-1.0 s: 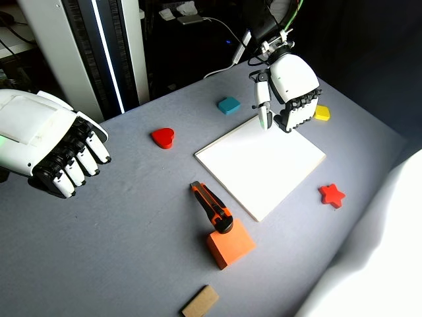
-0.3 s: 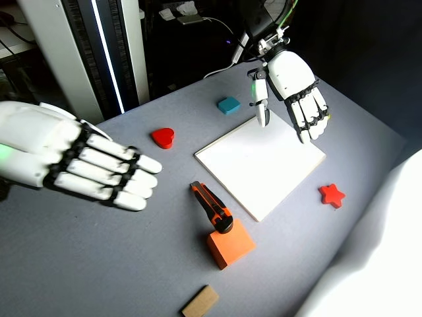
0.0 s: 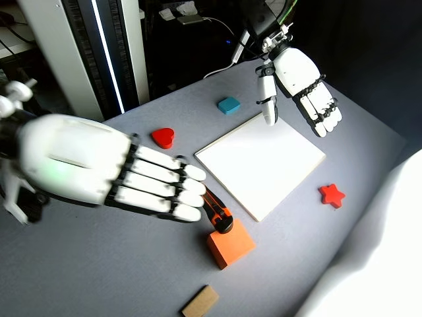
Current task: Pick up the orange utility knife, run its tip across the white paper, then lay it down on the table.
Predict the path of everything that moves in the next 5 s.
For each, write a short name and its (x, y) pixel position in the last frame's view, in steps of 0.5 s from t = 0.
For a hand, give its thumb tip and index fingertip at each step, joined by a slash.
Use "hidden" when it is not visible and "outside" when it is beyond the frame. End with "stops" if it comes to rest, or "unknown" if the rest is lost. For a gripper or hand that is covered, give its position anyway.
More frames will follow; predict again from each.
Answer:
orange and black utility knife: (212, 207) (212, 207) (212, 207) (212, 207) (212, 207) (212, 207) (210, 201) (209, 192) hidden hidden hidden
orange cube: (231, 244) (231, 244) (231, 244) (231, 244) (231, 244) (231, 244) (218, 250) (215, 247) stops
left robot hand: (140, 162)/(204, 176) (185, 162)/(224, 168) (205, 181)/(243, 186) (207, 194)/(250, 191) (208, 199)/(246, 193) (208, 202)/(239, 196) (204, 203)/(225, 193) (213, 210)/(220, 185) (235, 215)/(243, 178) (272, 175)/(274, 145) (286, 154)/(284, 132)
right robot hand: (272, 125)/(322, 136) (266, 125)/(320, 137) (268, 126)/(320, 137) (267, 127)/(319, 139) (266, 128)/(318, 140) (266, 129)/(318, 141) (266, 130)/(318, 142) (269, 131)/(321, 143) (288, 135)/(340, 143) (304, 132)/(353, 136) (308, 130)/(355, 132)

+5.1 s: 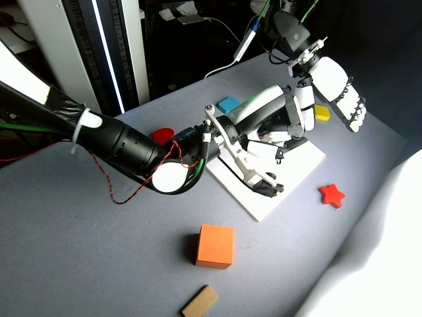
orange and black utility knife: hidden hidden hidden hidden hidden hidden hidden (176, 184) (189, 194) (199, 198) (198, 198)
left robot hand: (288, 151)/(286, 130) (279, 147)/(277, 133) (271, 155)/(269, 141) (261, 160)/(260, 146) (252, 163)/(251, 149) (262, 158)/(260, 138) (201, 197)/(212, 166) (173, 203)/(191, 176) (176, 192)/(205, 188) (174, 175)/(212, 186) (162, 160)/(198, 179)
right robot hand: (309, 130)/(355, 131) (308, 129)/(355, 131) (307, 129)/(353, 132) (308, 129)/(353, 132) (308, 129)/(354, 132) (307, 131)/(353, 134) (282, 143)/(330, 157) (252, 142)/(301, 161) (247, 141)/(296, 160) (247, 141)/(293, 161) (247, 141)/(289, 161)

